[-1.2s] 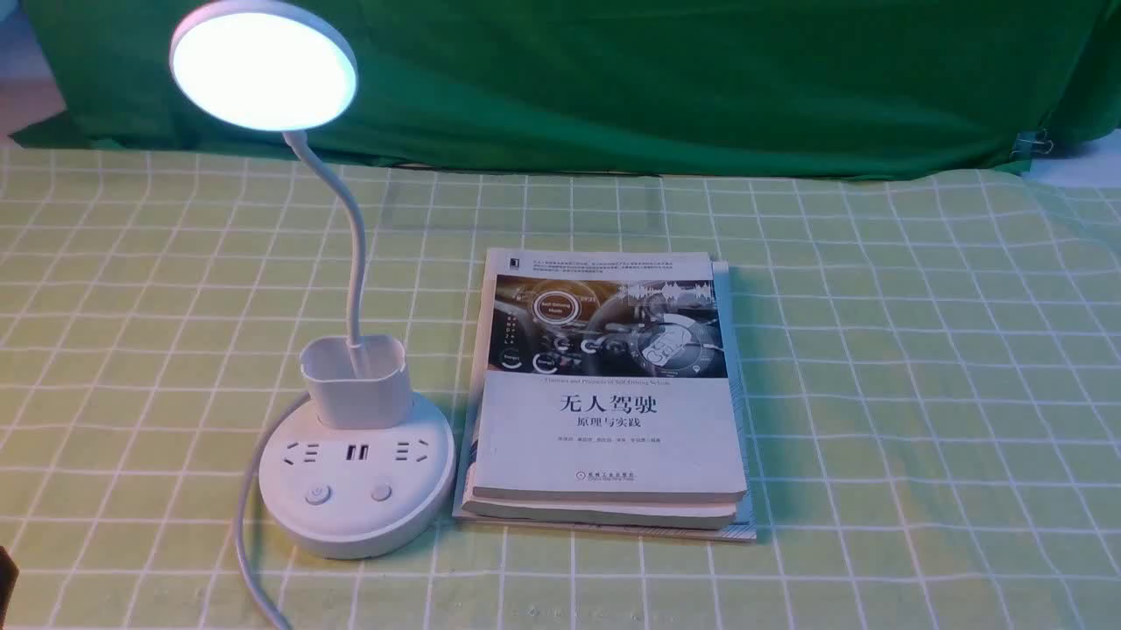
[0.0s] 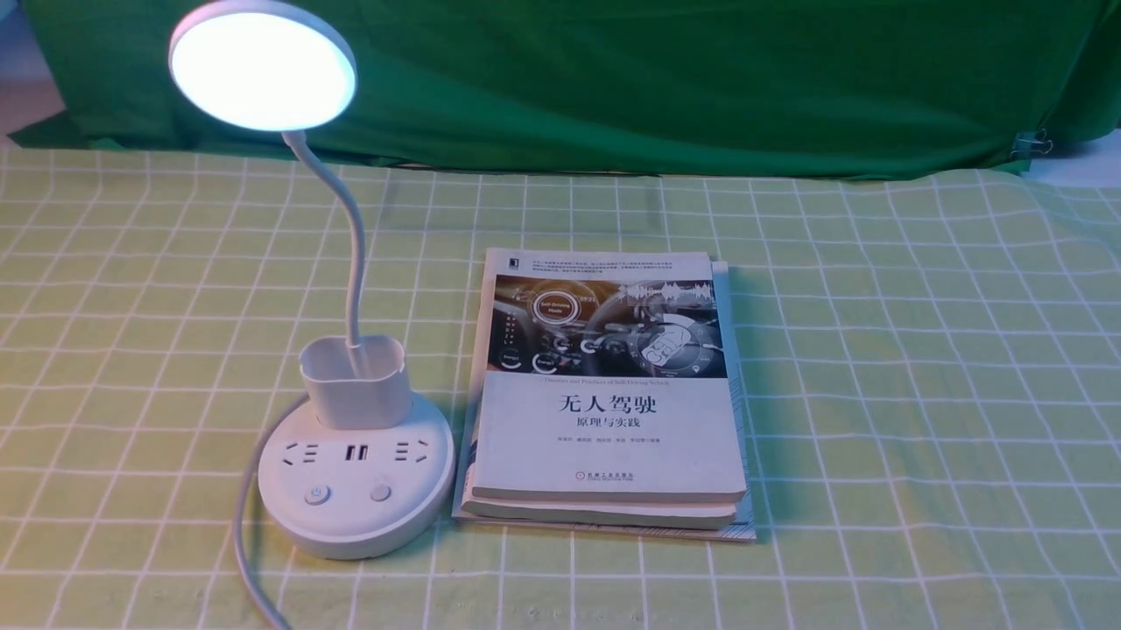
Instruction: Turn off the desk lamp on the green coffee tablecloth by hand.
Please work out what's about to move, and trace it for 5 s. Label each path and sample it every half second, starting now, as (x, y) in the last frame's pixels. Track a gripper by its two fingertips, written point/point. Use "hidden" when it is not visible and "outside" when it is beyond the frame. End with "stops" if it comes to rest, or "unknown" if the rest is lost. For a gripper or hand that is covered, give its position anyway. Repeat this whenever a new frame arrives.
robot's left gripper: outside (55, 459)/(55, 459) (258, 562)/(259, 562) (279, 601)/(279, 601) (291, 600)/(291, 600) (385, 492)/(385, 492) (393, 485)/(394, 485) (389, 480)/(389, 480) (392, 482)/(392, 482) (389, 492)/(389, 492) (352, 478)/(352, 478)

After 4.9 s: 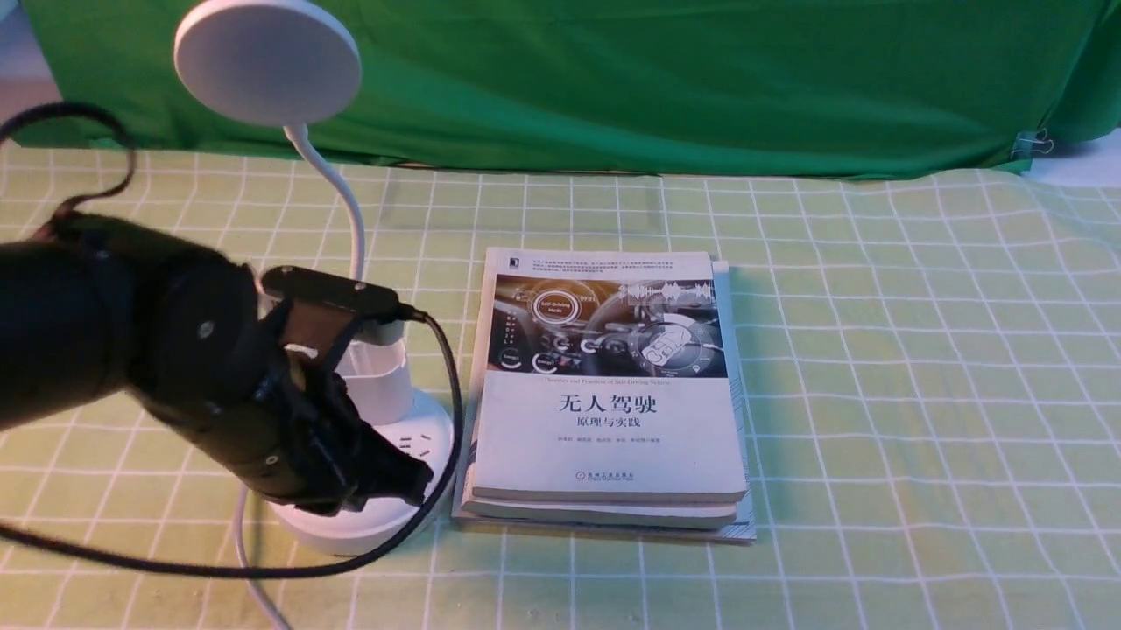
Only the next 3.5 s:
robot's left gripper: (360, 498)/(361, 498) (244, 418)/(244, 418) (206, 480)/(206, 480) outside outside stops

